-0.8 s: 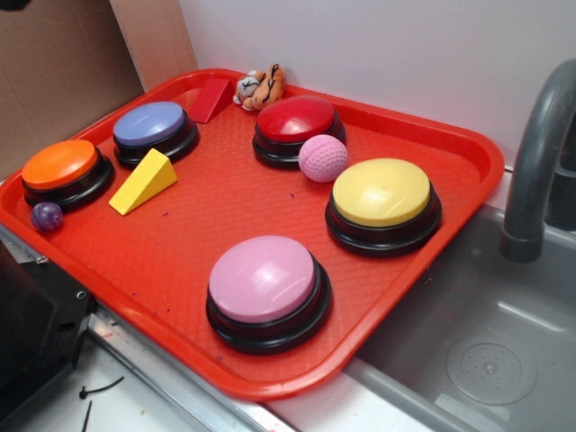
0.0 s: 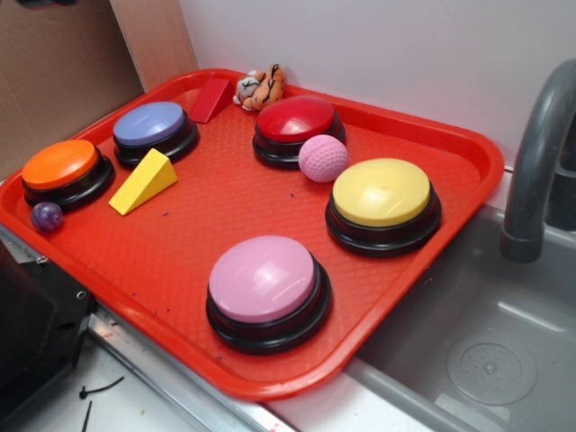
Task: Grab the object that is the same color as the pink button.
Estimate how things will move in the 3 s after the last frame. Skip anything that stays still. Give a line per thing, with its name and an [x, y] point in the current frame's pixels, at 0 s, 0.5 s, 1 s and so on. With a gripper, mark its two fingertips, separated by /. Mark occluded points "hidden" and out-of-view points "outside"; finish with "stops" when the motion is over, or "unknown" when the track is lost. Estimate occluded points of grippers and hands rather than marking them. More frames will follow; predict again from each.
pink dimpled ball: [323, 158] [323, 158] [323, 158] [330, 156] [337, 154] [332, 152] [256, 79]
robot's right gripper: [9, 13]/[76, 9] [145, 69]/[227, 45] [231, 121]/[303, 88] [286, 165]/[353, 137] [298, 178]/[360, 154] [307, 173]/[349, 156] [248, 97]/[293, 88]

